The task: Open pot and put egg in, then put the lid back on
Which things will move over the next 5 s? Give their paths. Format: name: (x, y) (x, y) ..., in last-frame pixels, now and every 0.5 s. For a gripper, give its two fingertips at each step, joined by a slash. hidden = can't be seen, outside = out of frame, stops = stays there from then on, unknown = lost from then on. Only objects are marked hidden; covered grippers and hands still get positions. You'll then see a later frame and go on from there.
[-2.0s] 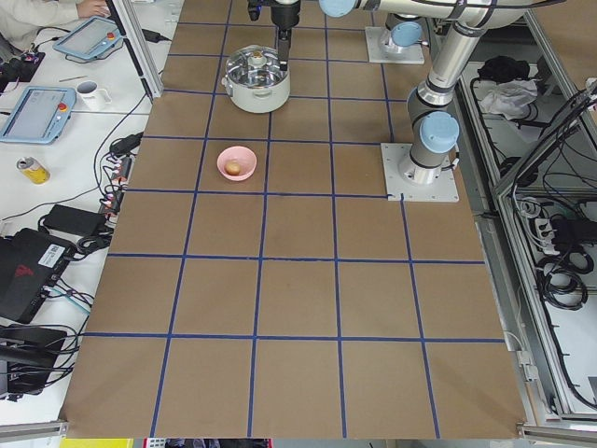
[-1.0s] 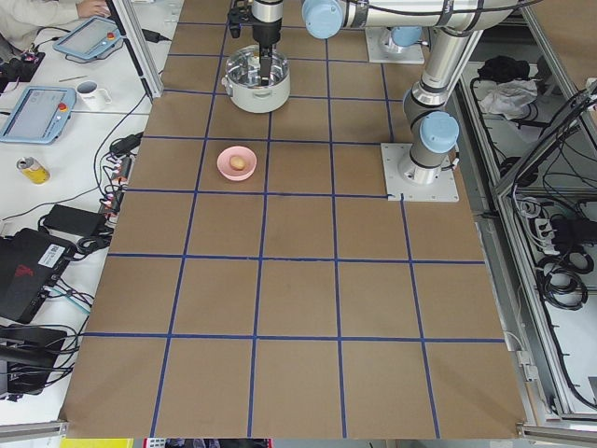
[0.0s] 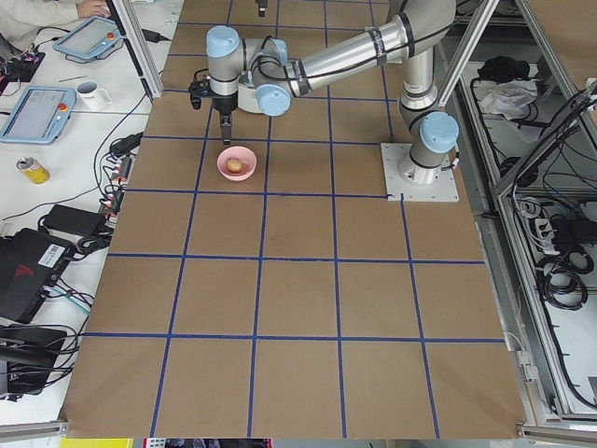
glass pot lid: (257, 65) (257, 65) (257, 65) (257, 65) (257, 65) (256, 64) (255, 62) (250, 36) (244, 5) stops
robot's left gripper: (227, 143)/(226, 124) (231, 160)/(230, 141) (239, 168)/(237, 149) (243, 171)/(242, 153) (245, 172)/(243, 158) (245, 173)/(244, 158) (244, 174)/(242, 158) (243, 174)/(241, 157) (242, 174)/(240, 158) (242, 177)/(241, 160) (243, 176)/(242, 165)
robot's right gripper: (261, 17)/(258, 4) (264, 48)/(260, 35) (266, 61)/(262, 48) (263, 66)/(259, 53) (262, 67)/(257, 54) (261, 66)/(258, 57) (260, 62)/(258, 55) (253, 30)/(251, 23) (248, 1)/outside stops

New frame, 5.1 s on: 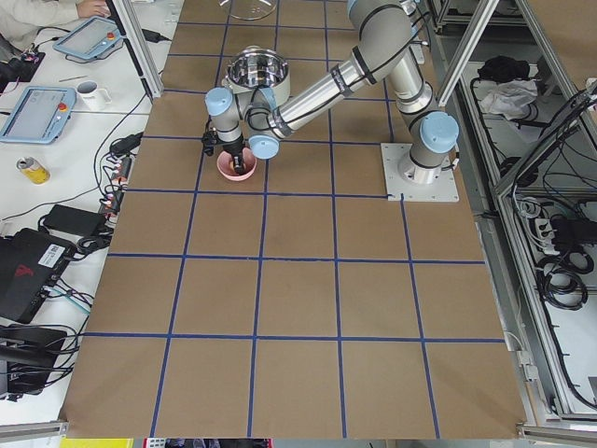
brown egg: (236, 165) (234, 165) (237, 138) (242, 102) (247, 67) (248, 61) (249, 66) (252, 74) stops
robot's left gripper: (243, 175)/(242, 166) (242, 176)/(240, 167) (242, 161)/(240, 152) (244, 120)/(242, 111) (252, 76)/(250, 66) (256, 69)/(254, 59) (254, 76)/(252, 67) (255, 83)/(253, 74) (258, 86)/(256, 78) (257, 86)/(255, 78) (256, 74)/(253, 58)
robot's right gripper: outside (252, 1)/outside (251, 2)/outside (251, 3)/outside (251, 5)/outside stops

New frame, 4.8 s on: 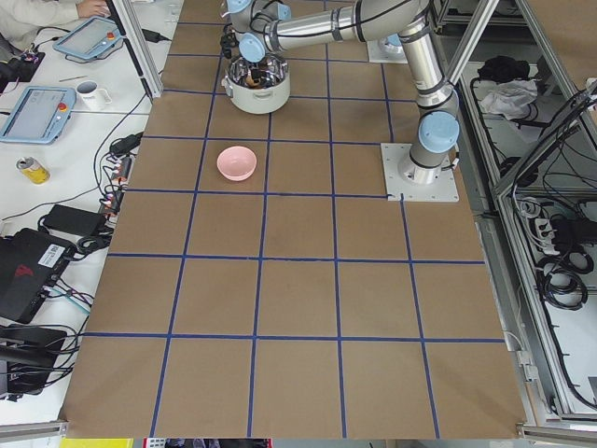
glass pot lid: hidden hidden (252, 12) (258, 38) (259, 47) (260, 57) (260, 63) (260, 64) stops
robot's left gripper: (256, 81)/(254, 68) (254, 61)/(252, 43) (240, 71)/(236, 51) (241, 86)/(237, 65) (240, 91)/(237, 71) (239, 96)/(237, 75) (244, 83)/(245, 64) (252, 77)/(253, 59) stops
robot's right gripper: (251, 10)/(248, 4) (250, 2)/outside (253, 8)/(251, 1) (258, 30)/(257, 24) (263, 51)/(261, 44) (264, 58)/(262, 51) (264, 62)/(263, 55) (264, 64)/(262, 57) stops

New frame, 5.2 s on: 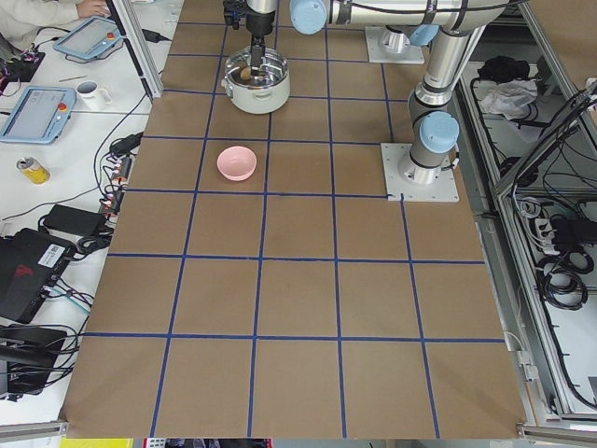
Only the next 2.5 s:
robot's right gripper: (260, 65)/(258, 58) (261, 65)/(257, 55) (264, 52)/(259, 39) (258, 6)/outside outside outside

